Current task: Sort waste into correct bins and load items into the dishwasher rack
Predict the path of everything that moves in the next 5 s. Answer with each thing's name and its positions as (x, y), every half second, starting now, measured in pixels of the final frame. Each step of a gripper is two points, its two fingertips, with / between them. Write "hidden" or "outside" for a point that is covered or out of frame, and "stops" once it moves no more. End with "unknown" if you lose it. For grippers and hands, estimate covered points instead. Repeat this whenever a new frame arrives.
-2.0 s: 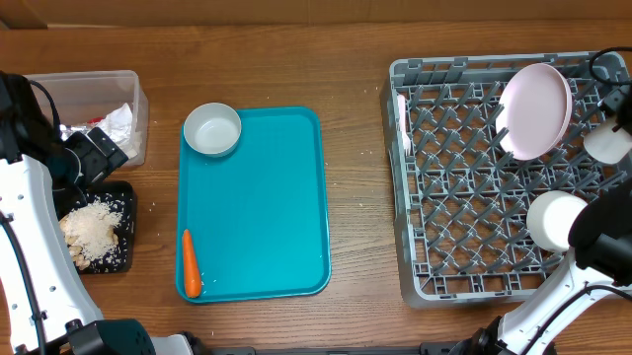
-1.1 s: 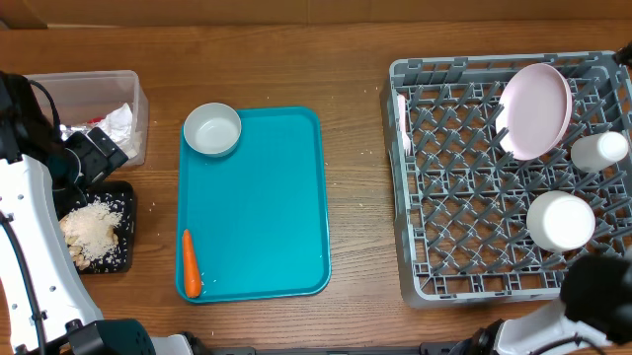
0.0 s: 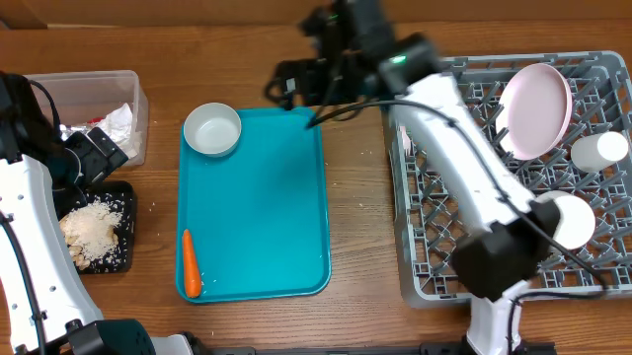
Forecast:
small grey bowl: (212, 129) (212, 129) (212, 129) (216, 133) (224, 141) (246, 136) hidden hidden hidden hidden (545, 98)
robot's right gripper: (265, 96)/(308, 90) (220, 138)/(260, 130) (222, 142)/(253, 136) (237, 141)/(255, 138) (252, 141)/(254, 141) (273, 136)/(273, 136) (398, 60)/(398, 60) (527, 68)/(527, 68) (544, 108)/(544, 109) (553, 110)/(554, 111) (565, 111)/(565, 111)

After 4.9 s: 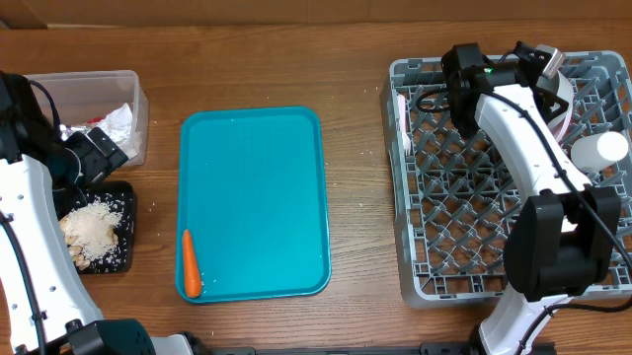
small grey bowl: (551, 97) (524, 103) (520, 105) (516, 106) (517, 105) (517, 106) (518, 103) (515, 101) (511, 104) (507, 107) (506, 110)
robot's right gripper: (566, 110)/(566, 110) (552, 117)/(556, 118) (530, 125)/(543, 126) (505, 99)/(528, 105) (538, 96)/(558, 106) (532, 94)/(553, 104) (548, 99)/(569, 111) (550, 102)/(564, 110) (537, 104)/(543, 107) (468, 92)/(501, 101) (471, 109)/(489, 114)

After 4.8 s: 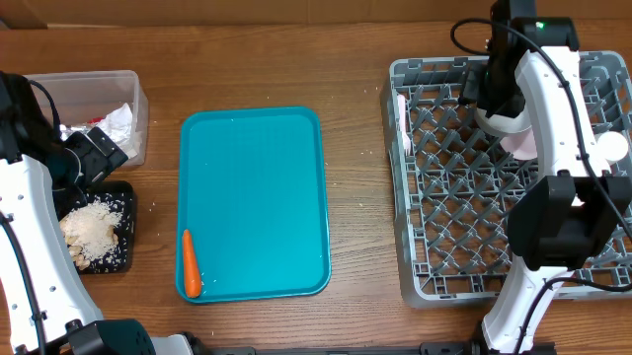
small grey bowl: (505, 108) (508, 112) (510, 114) (510, 117) (510, 122) (485, 113) (461, 102) (447, 97) (443, 96) (439, 95) (433, 92)
robot's right gripper: (467, 105)/(494, 112) (476, 110)/(485, 112) (469, 108)/(469, 108) (476, 104)/(496, 109) (484, 116)/(484, 116) (467, 98)/(467, 98) (425, 86)/(425, 86) (441, 82)/(442, 82) (450, 80)/(450, 80) (440, 71)/(440, 71) (440, 86)/(440, 86)

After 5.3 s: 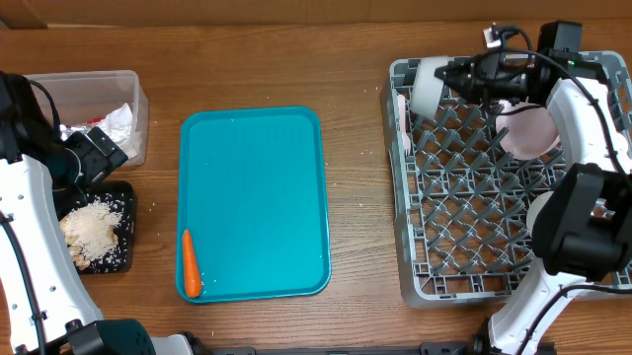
small grey bowl: (429, 87) (429, 94) (438, 91) (453, 107) (459, 121) stops
robot's right gripper: (436, 72)/(436, 72) (437, 79)/(437, 79) (447, 77)/(447, 78) (467, 88)/(468, 91) (522, 98)/(530, 105) (444, 83)/(489, 108) (338, 108)/(389, 113) (303, 129)/(351, 131) (355, 106)/(402, 117) stops

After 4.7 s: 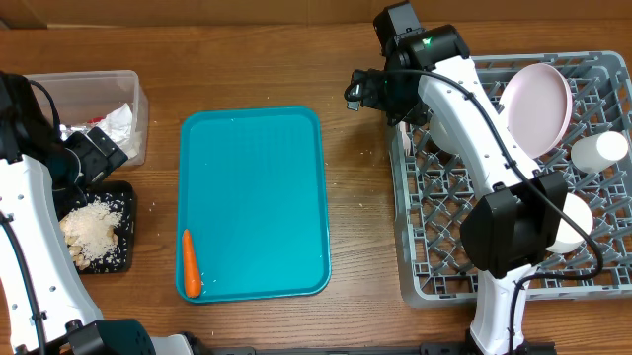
orange carrot: (191, 264) (191, 264) (191, 264) (191, 264) (191, 264) (191, 264) (193, 264) (196, 264) (201, 262) (207, 261) (212, 259)
robot's left gripper: (75, 204)/(118, 163) (71, 202)/(115, 161) (96, 203)/(134, 159) (128, 218)/(177, 185) (145, 247)/(188, 215) (173, 254)/(213, 224) (179, 265)/(218, 236) (188, 264)/(227, 239) (194, 258)/(225, 239) (198, 265)/(229, 247) (207, 263)/(225, 252)

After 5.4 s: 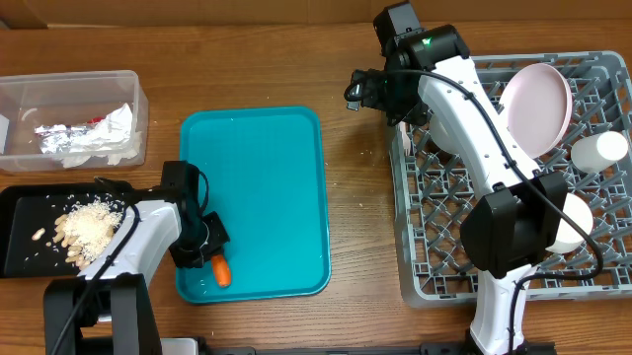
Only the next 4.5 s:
orange carrot: (216, 256) (211, 239) (143, 212) (77, 221) (72, 222) (79, 225) stops
robot's left gripper: (214, 256)/(217, 254) (209, 244)/(214, 241) (148, 204)/(153, 199) (71, 223)/(73, 216) (66, 223)/(67, 216) (67, 233)/(72, 204) (65, 222)/(70, 191) (96, 189)/(122, 141) (187, 218)/(231, 191) (204, 228)/(249, 206)
robot's right gripper: (354, 107)/(401, 117) (354, 107)/(401, 117) (354, 106)/(401, 117) (354, 106)/(401, 117) (354, 107)/(401, 117) (354, 106)/(401, 117) (354, 106)/(401, 117) (354, 106)/(401, 117) (349, 119)/(395, 131) (396, 130)/(455, 139)

